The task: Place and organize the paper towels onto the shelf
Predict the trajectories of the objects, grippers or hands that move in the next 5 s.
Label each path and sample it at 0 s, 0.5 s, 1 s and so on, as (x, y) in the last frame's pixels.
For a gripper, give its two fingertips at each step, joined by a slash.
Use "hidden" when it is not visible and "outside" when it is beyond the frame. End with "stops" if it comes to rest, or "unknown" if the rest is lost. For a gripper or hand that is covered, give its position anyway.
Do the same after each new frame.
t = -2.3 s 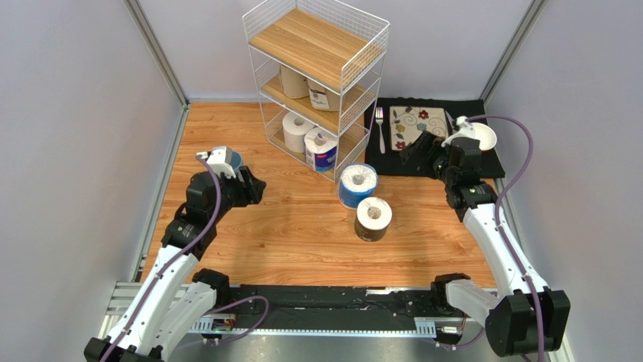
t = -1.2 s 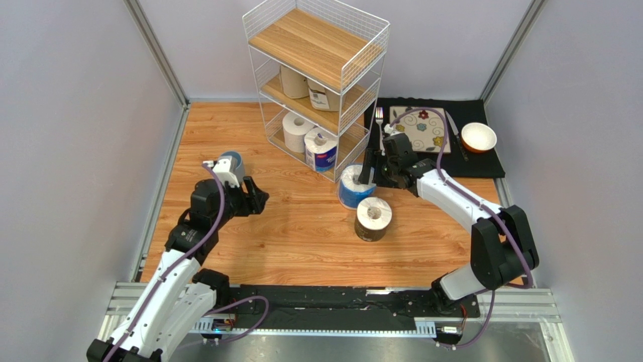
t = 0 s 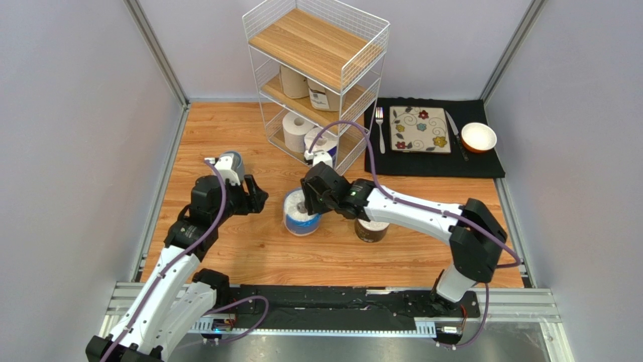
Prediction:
robot's left gripper: (248, 194)/(267, 194) (249, 195)/(267, 195) (253, 196)/(271, 197) (255, 197)/(273, 198) (262, 200)/(279, 202) (268, 201)/(284, 203) (276, 203)/(291, 205) (285, 202)/(288, 202) (281, 201)/(286, 202) (278, 202)/(291, 205) (277, 197)/(291, 200)
robot's right gripper: (307, 205)/(319, 201) (309, 196)/(336, 189) (383, 201)/(415, 209) (386, 210)/(415, 220) (376, 209)/(404, 218) (374, 208)/(402, 216) (375, 210)/(402, 218) (376, 210)/(403, 218) (376, 215)/(402, 221) stops

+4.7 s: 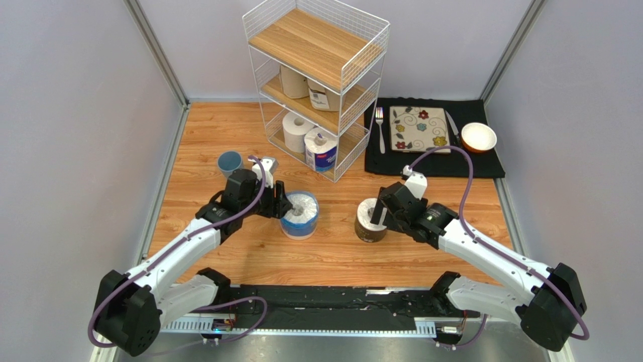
blue-wrapped paper roll: (298, 215) (298, 215) (298, 215) (298, 215) (298, 216) (296, 207) (289, 175) (280, 131) (283, 73) (301, 18) (292, 15)
robot's left gripper: (279, 202)/(292, 205) (277, 191)/(291, 194) (280, 197)/(297, 204) (281, 203)/(298, 211) (286, 204)/(296, 209) (282, 205)/(292, 210) (274, 162)/(286, 166) (247, 130)/(261, 132) (257, 67)/(272, 70) outside/(289, 2) (262, 3)/(277, 3)

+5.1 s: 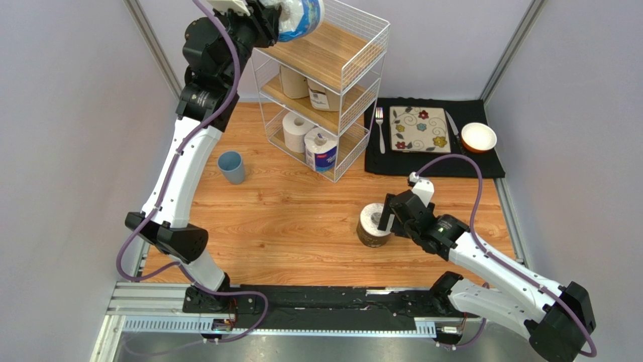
blue-wrapped paper roll: (290, 14) (288, 19) (286, 21) (285, 23) (284, 23) (285, 23) (286, 23) (287, 22) (291, 24) (302, 19) (308, 16)
robot's left gripper: (262, 3)/(277, 4) (263, 10)/(278, 10) (263, 13)/(278, 14) (260, 15)/(275, 16) (260, 18)/(274, 19) (259, 18)/(275, 18) (259, 15)/(278, 16) (262, 14)/(279, 15) (259, 12)/(280, 13) (268, 0)/(288, 0) outside

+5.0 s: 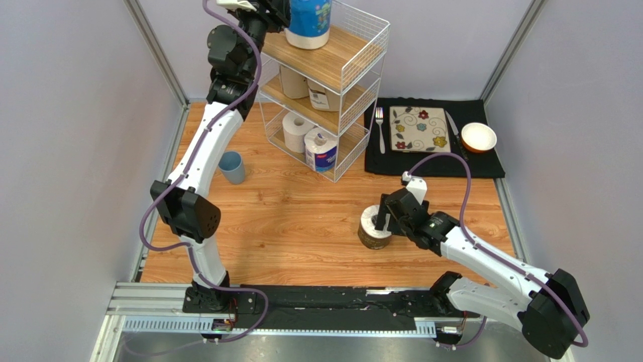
black-wrapped paper roll: (376, 226) (376, 226) (376, 225) (385, 222) (339, 132) (289, 93) (302, 33) (351, 19) (346, 26) (344, 29) (332, 40)
robot's left gripper: outside (244, 8)/(263, 8) (243, 109)/(259, 110) (251, 145)/(266, 146) (253, 161)/(267, 161) (253, 169)/(266, 169) (254, 172)/(268, 172) (261, 179)/(273, 178) (262, 180)/(274, 179) stops
robot's right gripper: (379, 222)/(405, 225) (378, 221)/(404, 225) (382, 219)/(395, 221) (392, 217)/(404, 218) (346, 117)/(356, 112) (299, 79)/(311, 72) (318, 23)/(333, 18) (372, 8)/(386, 7) (359, 19)/(371, 17) (359, 22)/(371, 19) (356, 22)/(378, 17)

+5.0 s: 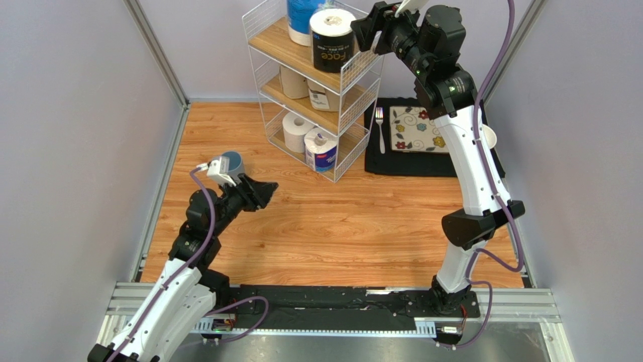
blue-wrapped paper roll: (309, 13) (308, 12) (308, 12) (308, 12) (309, 12) (311, 15) (317, 33) (324, 58) (346, 91) (355, 106) (355, 106)
black-wrapped paper roll: (333, 40) (331, 37) (331, 37) (331, 37) (331, 37) (334, 40) (348, 61) (359, 89) (389, 123) (405, 134) (405, 134)
white wire shelf with wooden tiers: (316, 88) (316, 88) (316, 88) (316, 88) (316, 88) (318, 91) (324, 106) (331, 127) (355, 156) (368, 167) (368, 167)
plain beige paper roll: (294, 79) (294, 79) (294, 79) (294, 79) (294, 79) (296, 83) (304, 106) (309, 133) (327, 168) (337, 185) (337, 185)
beige paper roll with label: (325, 93) (325, 93) (325, 93) (325, 93) (325, 93) (327, 96) (340, 116) (348, 141) (371, 174) (382, 185) (382, 185)
plain white paper roll: (298, 132) (298, 132) (298, 132) (298, 132) (298, 132) (299, 135) (306, 157) (310, 181) (326, 213) (336, 227) (336, 227)
purple-wrapped paper roll: (321, 150) (321, 150) (321, 150) (321, 150) (321, 150) (323, 153) (334, 172) (341, 197) (361, 227) (373, 236) (373, 236)
black placemat: (433, 138) (433, 138) (433, 138) (433, 138) (433, 138) (434, 138) (437, 138) (443, 138) stops
robot's right gripper: (356, 22)/(377, 17) (365, 27)/(387, 22) (374, 106)/(396, 100) (342, 123)/(363, 115) (334, 103)/(349, 97) (337, 97)/(337, 97) (359, 125)/(359, 125) (371, 157)/(371, 157) (407, 192)/(407, 192) (429, 197)/(443, 192) (461, 186)/(479, 178)

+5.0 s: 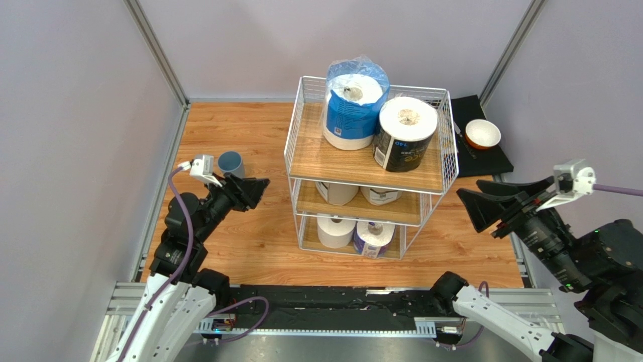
robot's left gripper: (255, 178)/(267, 178) (255, 179)/(267, 179) (254, 179)/(266, 180) (241, 164)/(255, 165) (230, 87)/(248, 93) (273, 15)/(290, 25) (337, 24)/(352, 38) (336, 37)/(352, 50) (331, 48)/(346, 62) (305, 38)/(327, 51) (220, 45)/(254, 52)
robot's right gripper: (458, 188)/(475, 180) (442, 139)/(464, 126) (410, 134)/(432, 119) (444, 139)/(467, 122) (432, 139)/(456, 123) (415, 129)/(439, 116) (416, 128)/(440, 115) (414, 131)/(438, 118) (412, 131)/(436, 119) (412, 125)/(436, 113) (433, 125)/(459, 114)

